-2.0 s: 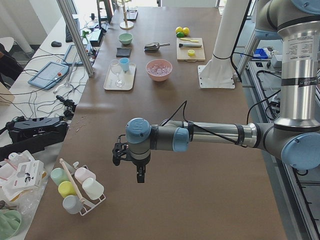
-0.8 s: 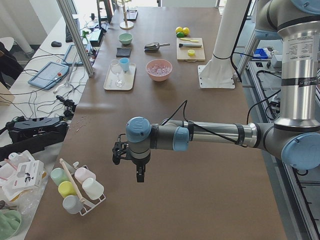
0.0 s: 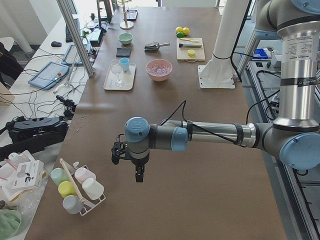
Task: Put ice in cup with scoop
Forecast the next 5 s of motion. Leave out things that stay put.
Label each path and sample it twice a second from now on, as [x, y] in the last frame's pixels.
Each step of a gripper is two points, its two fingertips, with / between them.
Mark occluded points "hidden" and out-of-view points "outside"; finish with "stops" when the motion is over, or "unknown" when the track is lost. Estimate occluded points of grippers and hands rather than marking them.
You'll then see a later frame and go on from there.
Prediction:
robot's left gripper: [140, 179]/[141, 160] [137, 175]/[139, 157] [136, 173]/[139, 155] [136, 173]/[139, 155] [136, 171]/[138, 153] [132, 156]/[138, 141] [130, 134]/[141, 124] [129, 116]/[142, 110] [135, 101]/[148, 98] [141, 94]/[154, 94] [145, 89]/[157, 89]
robot's right gripper: [157, 3]/outside [155, 5]/[156, 1] [154, 12]/[154, 8] [155, 21]/[156, 17] [159, 32]/[159, 27] [163, 39]/[164, 34] [166, 45]/[167, 40] [166, 47]/[166, 42] [166, 48]/[167, 43] [167, 49]/[167, 44] [167, 49]/[167, 46]

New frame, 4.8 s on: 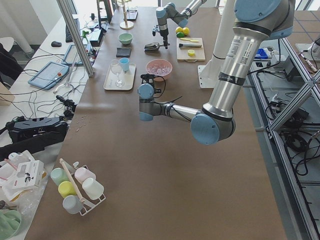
metal scoop: [154, 47] [154, 46] [155, 45] [154, 43] [149, 36] [147, 33] [145, 30] [146, 30] [148, 32] [150, 34] [154, 39]
robot's left gripper: [144, 91]/[156, 91] [147, 87]/[159, 87] [149, 85]/[161, 85] [149, 85]/[161, 85] [149, 84]/[160, 84] [150, 85]/[161, 85] [150, 85]/[161, 85] [150, 84]/[161, 84] stops
robot's right gripper: [167, 50]/[167, 45] [167, 49]/[167, 47] [167, 48]/[167, 47] [167, 45]/[167, 44] [162, 37]/[161, 35] [156, 27]/[155, 26] [154, 26]/[152, 25] [153, 24]/[151, 24] [157, 21]/[155, 20] [160, 26]/[158, 26] [165, 30]/[163, 29]

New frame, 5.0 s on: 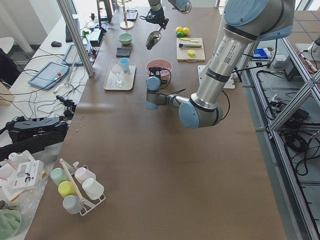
metal scoop: [154, 39] [158, 43] [161, 47] [163, 50] [164, 52] [166, 55] [166, 56] [167, 58] [166, 59] [165, 60] [164, 62]
robot's right gripper: [164, 29]/[162, 29] [170, 30]/[168, 29] [172, 33]/[169, 33] [172, 37]/[170, 36] [173, 39]/[171, 38] [175, 40]/[173, 40] [176, 42]/[174, 41] [176, 43]/[174, 42] [175, 45]/[173, 44] [174, 47]/[172, 47] [173, 49]/[171, 49]

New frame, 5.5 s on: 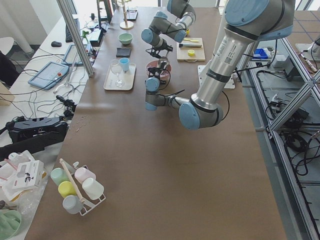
metal scoop: [163, 63] [162, 63] [162, 63] [161, 64] [160, 64] [159, 65] [157, 65] [157, 64] [156, 64] [156, 59] [156, 55]
robot's right gripper: [172, 51]/[170, 50] [171, 52]/[169, 51] [171, 53]/[169, 52] [170, 54]/[168, 54] [169, 56]/[167, 55] [168, 57]/[166, 56] [166, 57]/[164, 57] [165, 57]/[163, 57] [164, 57]/[162, 56] [163, 56]/[161, 55] [165, 53]/[162, 53]

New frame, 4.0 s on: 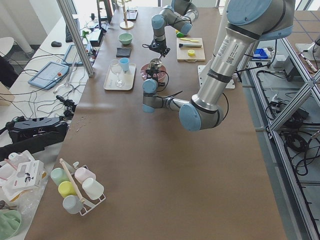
metal scoop: [156, 64] [156, 59] [156, 55] [153, 50] [144, 43] [136, 39] [136, 42] [136, 46] [135, 48] stops
robot's left gripper: [149, 84]/[160, 84] [149, 84]/[160, 85] [148, 85]/[160, 85] [146, 87]/[158, 87] [140, 92]/[152, 91] [132, 104]/[144, 100] [128, 117]/[139, 110] [121, 137]/[131, 126] [118, 157]/[125, 143] [119, 173]/[124, 156] [122, 176]/[126, 158]
robot's right gripper: [164, 57]/[162, 56] [163, 56]/[161, 55] [165, 53]/[162, 52] [162, 47]/[159, 46] [155, 39]/[153, 38] [150, 37]/[148, 36] [150, 39]/[148, 38] [150, 41]/[149, 40] [148, 42]/[147, 41] stops

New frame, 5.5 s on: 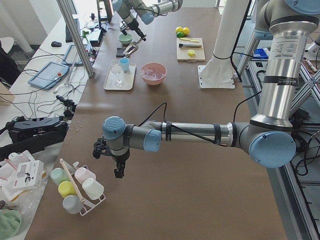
metal scoop: [131, 49] [132, 49] [134, 47] [137, 40] [141, 34] [146, 32] [151, 38] [156, 43] [159, 46] stops
robot's left gripper: [122, 175]/[126, 158] [122, 174]/[126, 157] [123, 171]/[127, 154] [126, 174]/[130, 156] [130, 175]/[133, 158] [132, 175]/[136, 157] [137, 178]/[140, 160] stops
robot's right gripper: [146, 41]/[145, 40] [145, 42]/[144, 41] [147, 40]/[146, 39] [154, 32]/[152, 31] [157, 28]/[156, 27] [159, 31]/[159, 30] [163, 39]/[163, 38] [170, 46]/[170, 44] [173, 48]/[173, 47] stops

